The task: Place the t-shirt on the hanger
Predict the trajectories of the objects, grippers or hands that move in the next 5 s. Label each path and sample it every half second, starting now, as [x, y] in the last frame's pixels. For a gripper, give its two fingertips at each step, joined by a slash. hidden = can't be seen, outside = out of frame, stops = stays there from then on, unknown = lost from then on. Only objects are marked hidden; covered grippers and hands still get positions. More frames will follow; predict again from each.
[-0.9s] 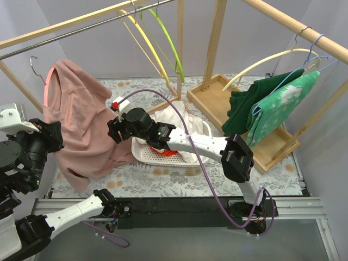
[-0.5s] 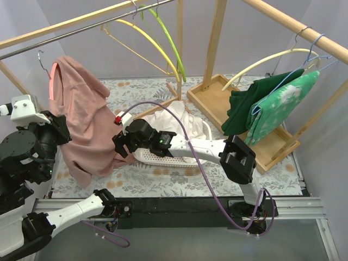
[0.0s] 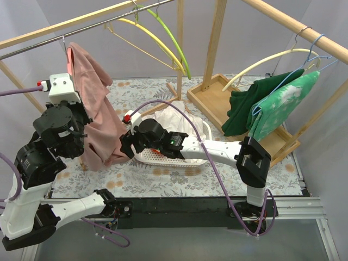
pink t-shirt: [96, 111] [92, 106] [92, 103] [97, 101] [103, 100] [103, 97] [100, 93] [98, 94] stops
pink hanger: [74, 75] [69, 70] [70, 67] [78, 66] [90, 64] [89, 61] [80, 58] [76, 59] [72, 59] stops
robot's left gripper: [74, 99]/[78, 98] [74, 92]/[78, 91] [73, 90]/[77, 89] [90, 91]/[94, 90] [91, 85]/[94, 85] [92, 86]/[95, 85] [86, 81]/[89, 81] [82, 79]/[86, 78] [79, 78]/[83, 77] [76, 78]/[80, 77] [60, 85]/[83, 75]
robot's right gripper: [121, 150]/[131, 138] [123, 153]/[133, 142] [125, 156]/[135, 145] [125, 156]/[135, 145] [126, 157]/[136, 146] [126, 158]/[136, 147] [126, 159]/[136, 148] [126, 160]/[136, 148] [127, 161]/[136, 150] [127, 161]/[136, 150] [129, 163]/[139, 151]

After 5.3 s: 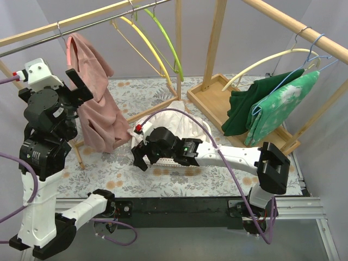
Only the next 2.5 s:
robot's left gripper: [50, 92]/[79, 79] [51, 75]/[81, 64] [110, 86]/[136, 85] [108, 89]/[135, 88] [105, 69]/[132, 68] [161, 120]/[182, 126]
robot's right gripper: [134, 163]/[146, 150] [157, 166]/[171, 155] [180, 162]/[197, 154] [183, 161]/[200, 153] [184, 161]/[200, 152] [192, 158]/[209, 151]

